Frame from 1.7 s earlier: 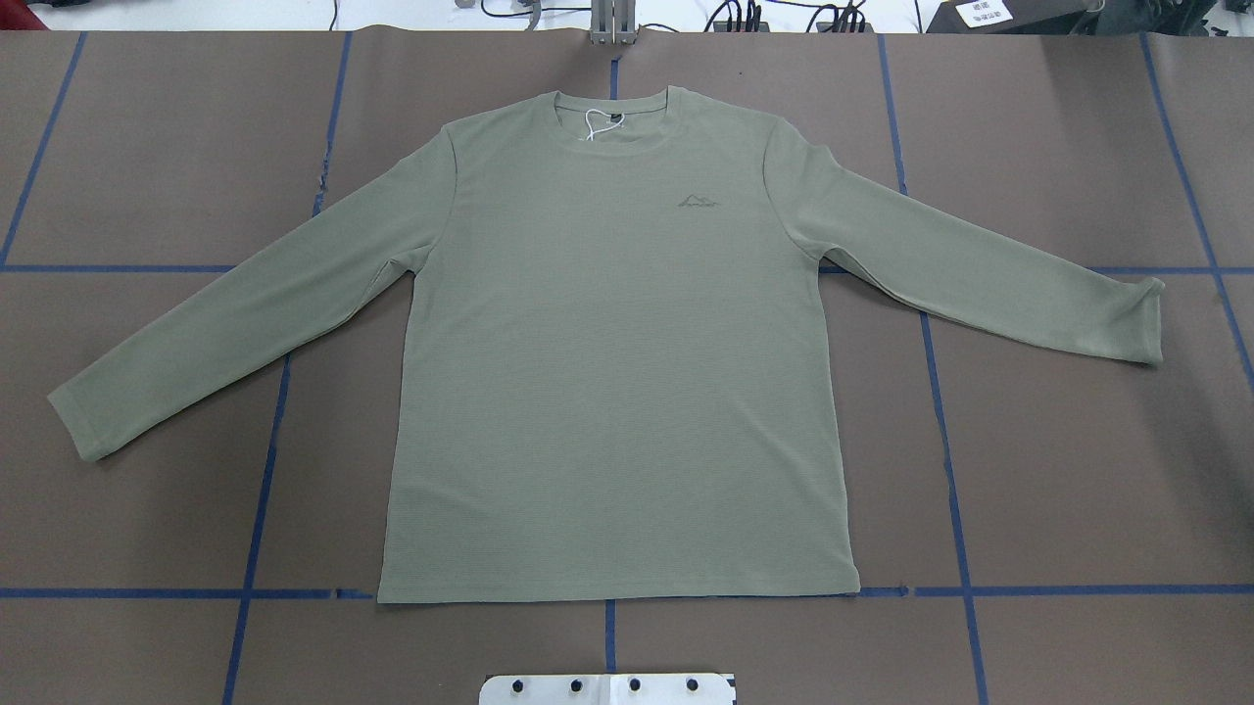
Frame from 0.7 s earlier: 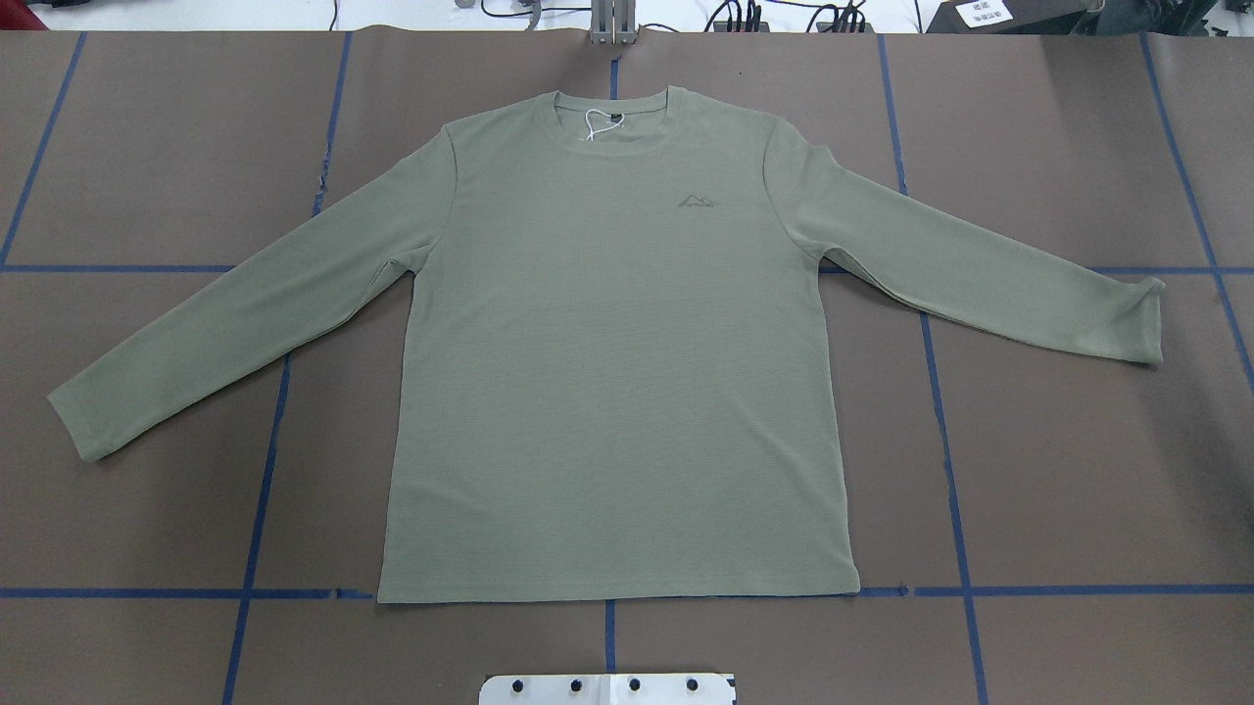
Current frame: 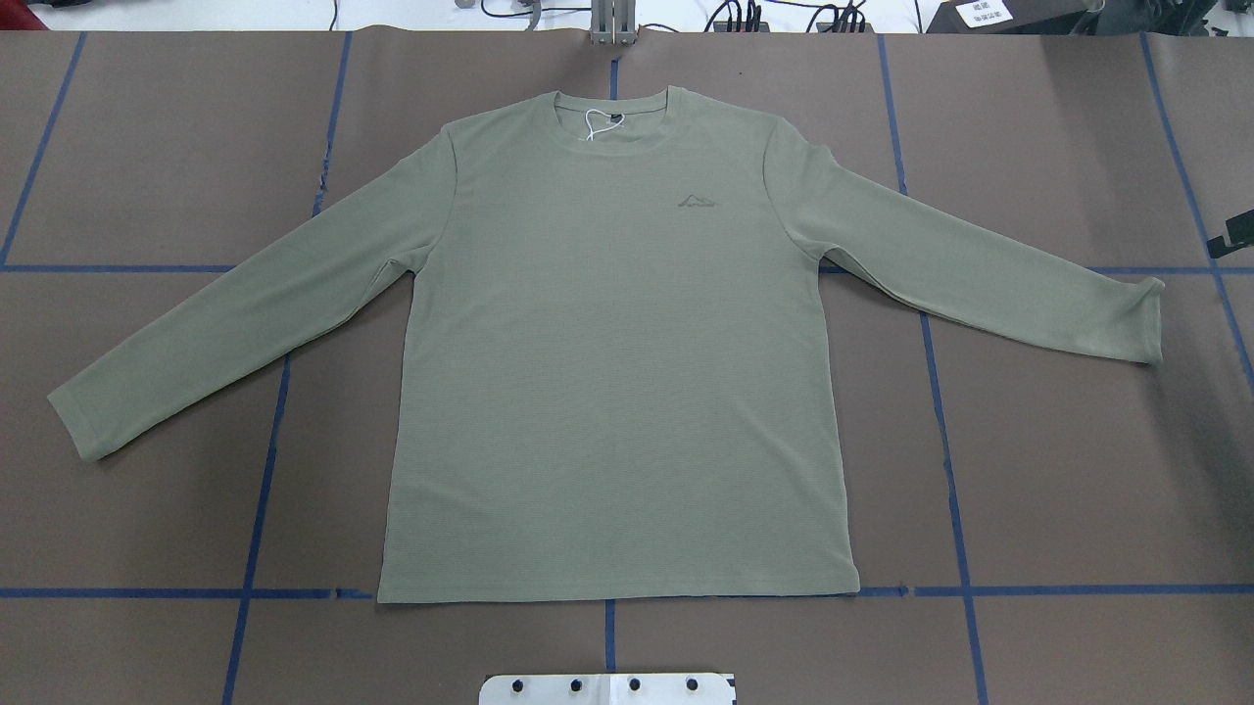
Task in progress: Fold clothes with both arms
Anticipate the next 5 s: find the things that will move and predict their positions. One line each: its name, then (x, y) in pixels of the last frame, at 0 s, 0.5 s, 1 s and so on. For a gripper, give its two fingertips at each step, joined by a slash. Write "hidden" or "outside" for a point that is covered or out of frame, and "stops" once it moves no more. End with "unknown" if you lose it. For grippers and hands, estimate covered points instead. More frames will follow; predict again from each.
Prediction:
green long-sleeve shirt: (607, 341) (607, 341) (607, 341) (607, 341) (607, 341) (607, 341) (600, 343) (584, 347) (570, 351) stops
robot's right gripper: (1215, 250)/outside (1170, 233)/(1232, 242) (1130, 259)/(1188, 268) (1129, 281)/(1181, 289) (1137, 288)/(1164, 292) (1147, 293)/(1148, 293) (1099, 275)/(1100, 275) (809, 187)/(810, 187) (562, 120)/(563, 121) (466, 177)/(468, 178) (442, 198)/(444, 199)

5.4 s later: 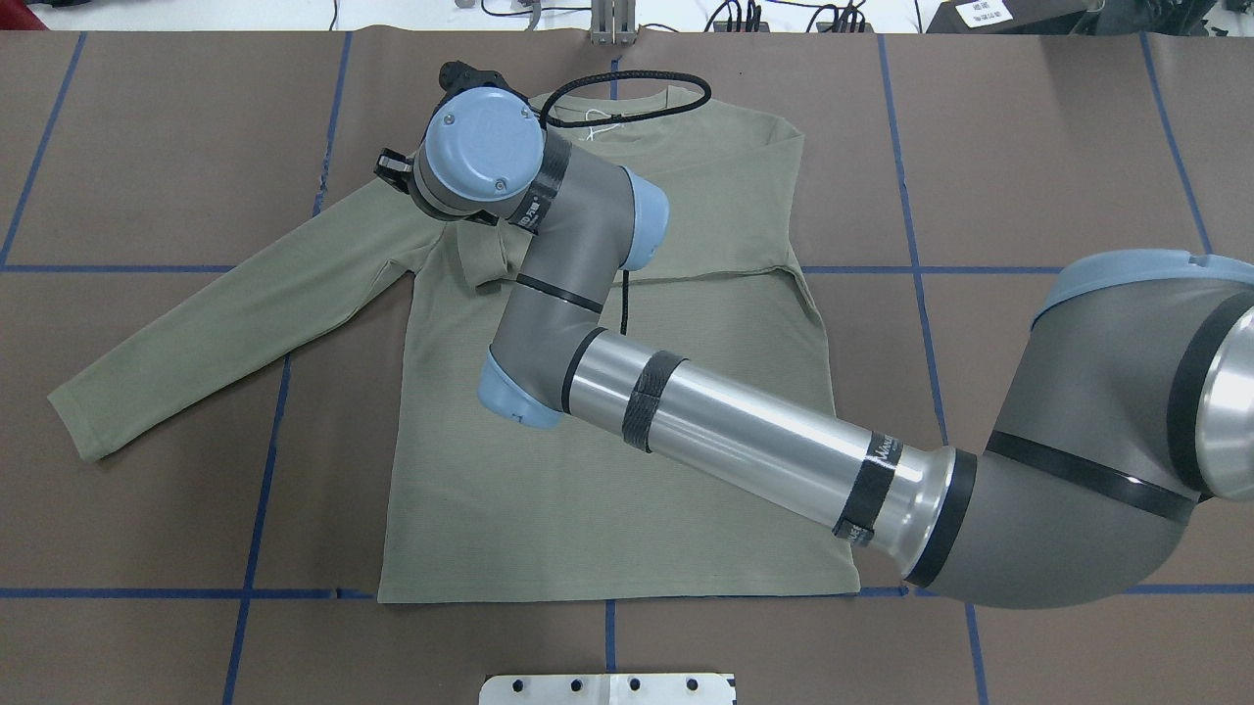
robot's left gripper: outside outside outside outside/(35, 305) (11, 357)/(62, 355) (20, 381)/(70, 380) (31, 394)/(80, 395) (34, 391)/(84, 392) (41, 397)/(90, 399) (48, 401)/(90, 403) (78, 399)/(86, 400)
robot's right gripper: (424, 199)/(432, 202) (377, 186)/(428, 208) (443, 161)/(516, 197) (615, 132)/(680, 173) (710, 129)/(773, 168) (721, 138)/(783, 175) (724, 145)/(787, 181) (721, 152)/(783, 187) stops

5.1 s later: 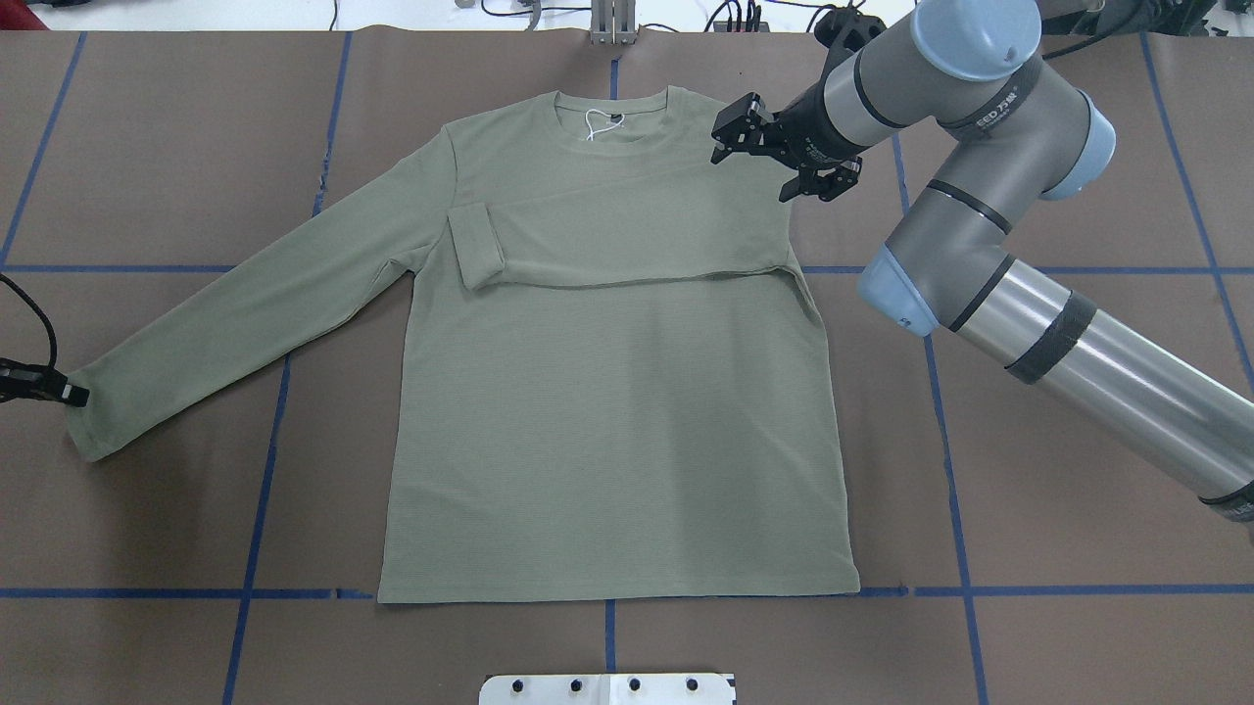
green long-sleeve shirt: (570, 351) (580, 349) (599, 348) (612, 353) stops
robot's left gripper: (83, 398)/(85, 398) (122, 379)/(123, 379) (333, 285)/(334, 285) (631, 159)/(633, 158) (770, 170)/(772, 169) (793, 218)/(796, 217) (788, 249)/(844, 212) (669, 305)/(725, 270) (526, 352)/(576, 327) (473, 373)/(522, 348) (469, 375)/(519, 349)
robot's right gripper: (715, 158)/(777, 193) (733, 156)/(795, 191) (866, 151)/(928, 179) (1016, 172)/(1079, 189) (1066, 188)/(1131, 199) (1071, 190)/(1136, 202) (1043, 193)/(1107, 212) (891, 274)/(953, 303) (794, 456)/(858, 488) (802, 563)/(869, 596) (818, 570)/(877, 598)

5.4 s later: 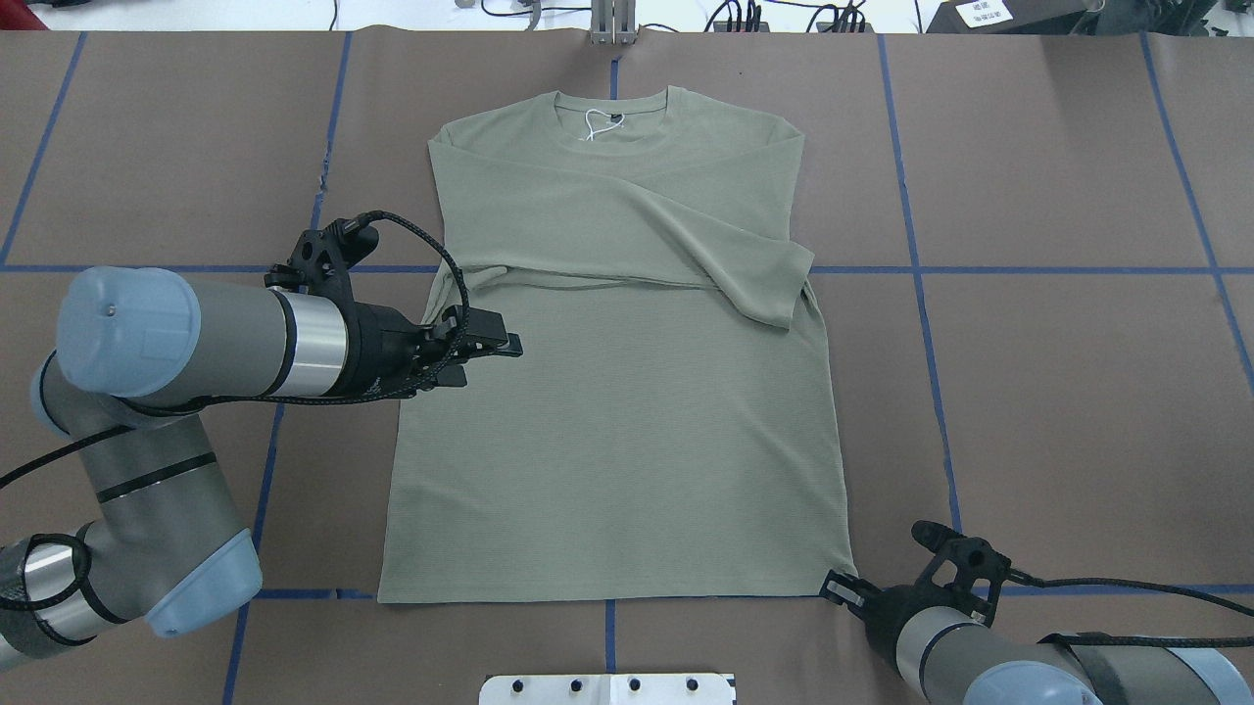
green long-sleeve shirt: (619, 356) (619, 356) (619, 356) (619, 356) (619, 356) (619, 356) (620, 359) (623, 368) (623, 367) (619, 330) (611, 279)
robot's left gripper: (466, 375)/(517, 349) (459, 380)/(509, 352) (434, 463)/(487, 433) (385, 563)/(442, 535) (371, 593)/(428, 566) (370, 601)/(417, 579) (387, 592)/(390, 591) (400, 655)/(402, 654) (398, 613)/(400, 612) (406, 423)/(408, 422) (382, 267)/(384, 266)
robot's right gripper: (829, 573)/(863, 589) (844, 577)/(846, 578) (849, 575)/(852, 576) (849, 575)/(851, 576) (849, 575)/(852, 577) (849, 576)/(852, 577) (847, 576)/(850, 577) (859, 594)/(862, 595) (876, 530)/(879, 532) (834, 367)/(837, 369) (830, 211)/(832, 212)

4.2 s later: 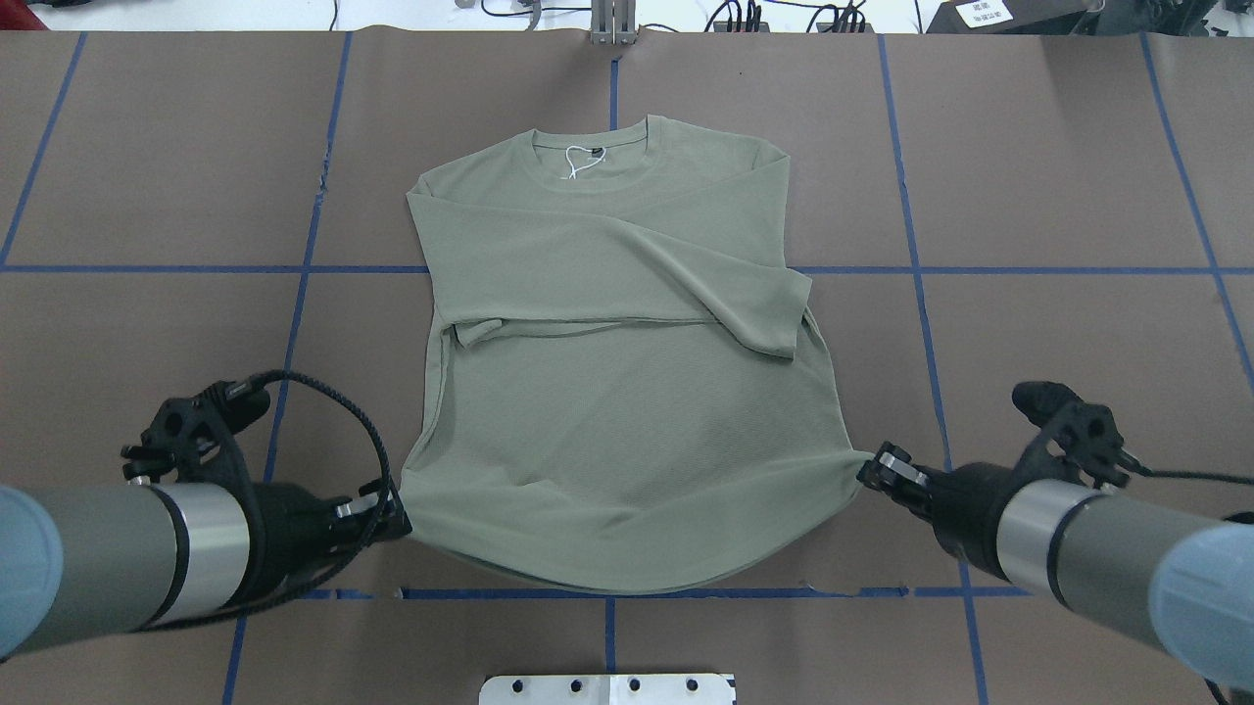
green long-sleeve shirt: (623, 366) (616, 302) (606, 266) (610, 261) stops
robot's left gripper: (400, 533)/(403, 532) (406, 348)/(408, 347) (372, 223)/(374, 223) (399, 194)/(401, 194) (401, 192)/(402, 191) (404, 188)/(405, 187) (392, 185)/(409, 180) (389, 181)/(410, 175) stops
robot's right gripper: (864, 469)/(866, 471) (824, 290)/(826, 291) (817, 176)/(820, 177) (790, 158)/(792, 159) (794, 167)/(797, 168) (787, 166)/(799, 170) (775, 149)/(811, 164) (796, 247)/(846, 275) (801, 339)/(853, 376) (799, 345)/(844, 379) (797, 333)/(838, 363)

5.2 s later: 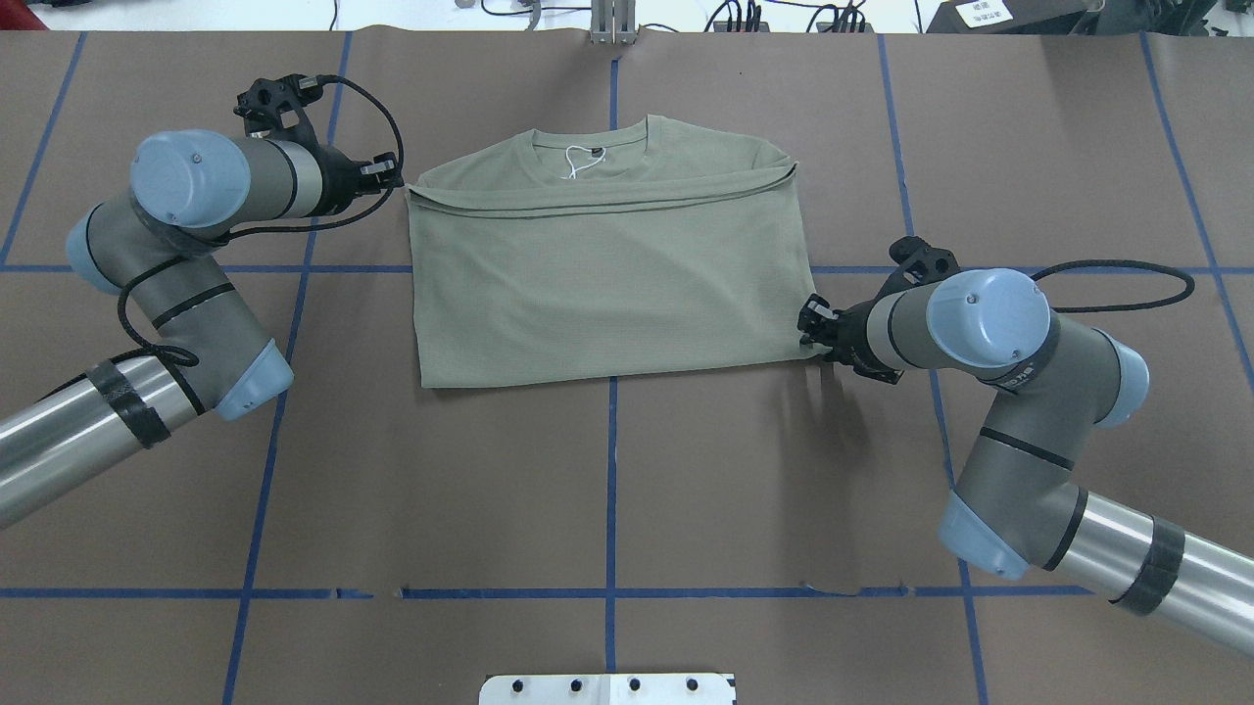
green long-sleeve shirt: (615, 257) (622, 269) (679, 364) (735, 459) (755, 496) (756, 497) (756, 497) (756, 497) (756, 497) (726, 473) (658, 385)
robot's left gripper: (379, 186)/(400, 180) (383, 183)/(405, 177) (392, 209)/(415, 200) (431, 306)/(466, 290) (464, 372)/(500, 350) (482, 449)/(519, 425) (481, 475)/(519, 452) (486, 488)/(519, 469) (497, 481)/(501, 479) (475, 406)/(477, 405) (491, 205)/(493, 205)
robot's right gripper: (804, 336)/(829, 354) (814, 344)/(816, 345) (843, 476)/(845, 478) outside outside (849, 531)/(919, 581) (849, 432)/(913, 480) (838, 422)/(901, 469) (839, 414)/(901, 462) (835, 395)/(897, 443) (854, 353)/(912, 405)

